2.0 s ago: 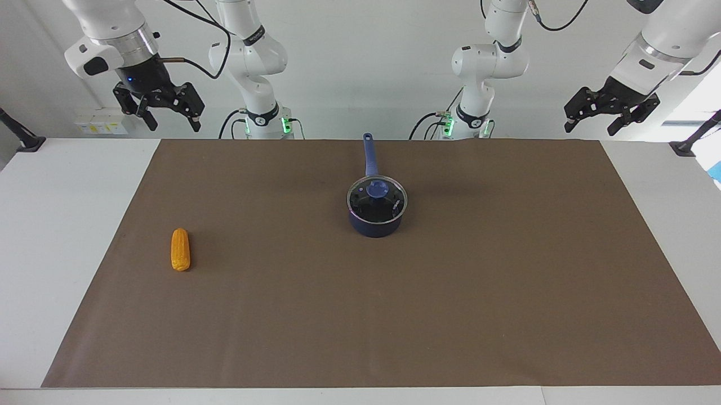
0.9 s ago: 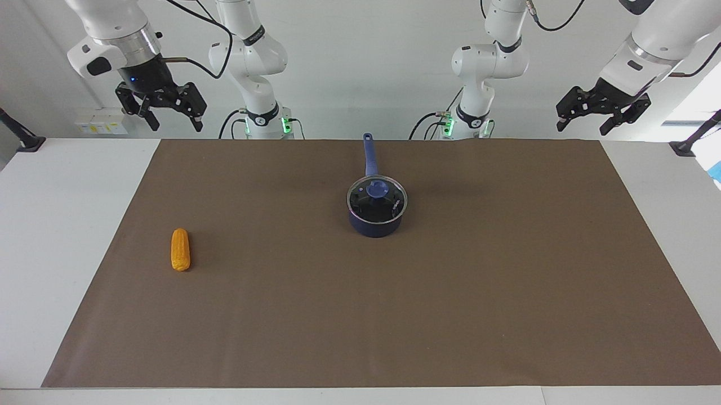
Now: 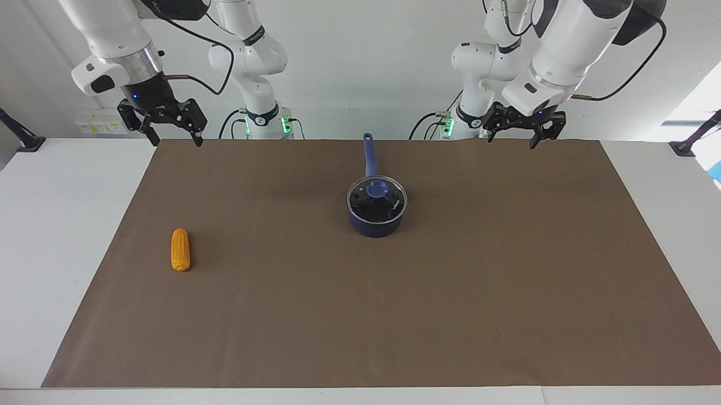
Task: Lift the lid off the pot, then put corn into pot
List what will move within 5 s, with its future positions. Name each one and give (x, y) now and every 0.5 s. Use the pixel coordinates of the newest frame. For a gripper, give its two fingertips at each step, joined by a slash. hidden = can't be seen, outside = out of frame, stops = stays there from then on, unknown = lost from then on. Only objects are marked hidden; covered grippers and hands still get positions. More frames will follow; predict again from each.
yellow corn cob: (180, 250) (180, 250) (180, 250) (180, 250) (180, 250) (179, 252) (171, 253) (175, 230) (212, 214) (272, 204) (336, 186)
glass lid with blue knob: (376, 198) (376, 198) (376, 198) (376, 198) (376, 198) (378, 199) (379, 198) (388, 194) (456, 198) (508, 201) (548, 208)
robot's left gripper: (492, 140)/(531, 146) (442, 157)/(479, 160) (391, 184)/(426, 184) (366, 196)/(399, 196) (365, 192)/(396, 193) (368, 191)/(390, 192) (368, 190)/(390, 191) (379, 183)/(402, 183) (448, 187)/(472, 186) (502, 192)/(526, 191) (543, 200)/(565, 199)
robot's right gripper: (158, 145)/(199, 145) (162, 209)/(198, 209) (157, 253)/(194, 247) (160, 263)/(194, 253) (163, 262)/(196, 252) (176, 262)/(190, 258) (168, 262)/(182, 257) (172, 237)/(188, 233) (209, 219)/(225, 217) (268, 208)/(283, 207) (329, 190)/(344, 189)

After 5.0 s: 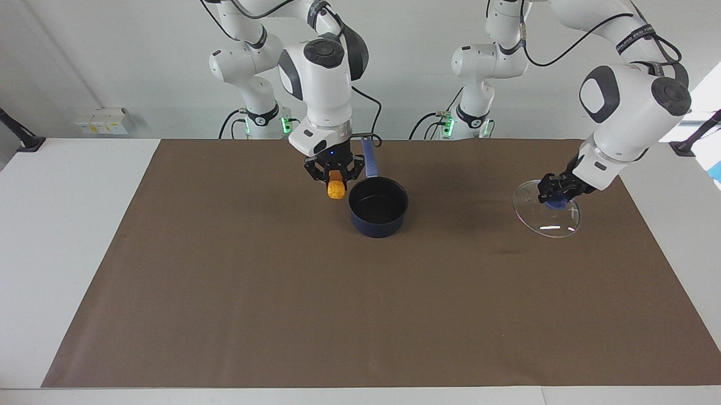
yellow corn cob: (336, 186) (370, 188) (378, 196) (379, 202) (379, 205) (382, 207) (374, 211) stops
glass lid with blue knob: (548, 208) (558, 223) (551, 228) (547, 230) stops
robot's left gripper: (543, 200)/(565, 199) (556, 216)/(576, 215) (546, 223)/(565, 221) (542, 223)/(569, 221) (541, 222)/(571, 219) (536, 202)/(570, 201) (544, 177)/(581, 178) (551, 159)/(590, 161) (552, 151)/(592, 153) (557, 143)/(598, 145) (569, 143)/(608, 143)
robot's right gripper: (329, 190)/(344, 189) (362, 192)/(376, 192) (375, 199)/(388, 198) (371, 204)/(384, 204) (371, 209)/(384, 208) (376, 210)/(388, 209) (369, 212)/(394, 211) (338, 207)/(372, 206) (274, 193)/(311, 192) (212, 167)/(252, 168) (166, 133)/(208, 135)

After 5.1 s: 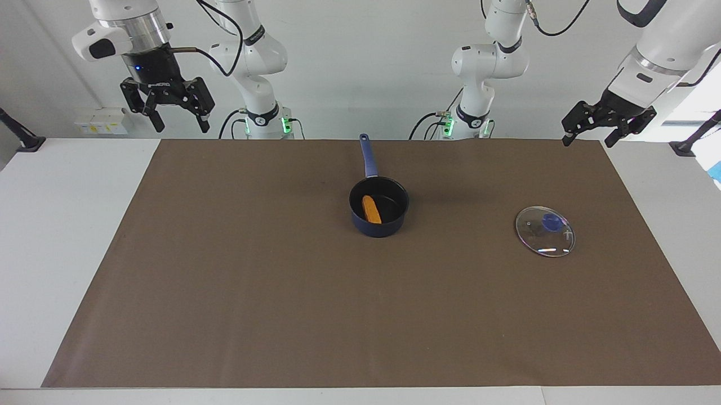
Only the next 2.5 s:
robot's right gripper: (162, 130)/(204, 131) (159, 121)/(200, 122) stops

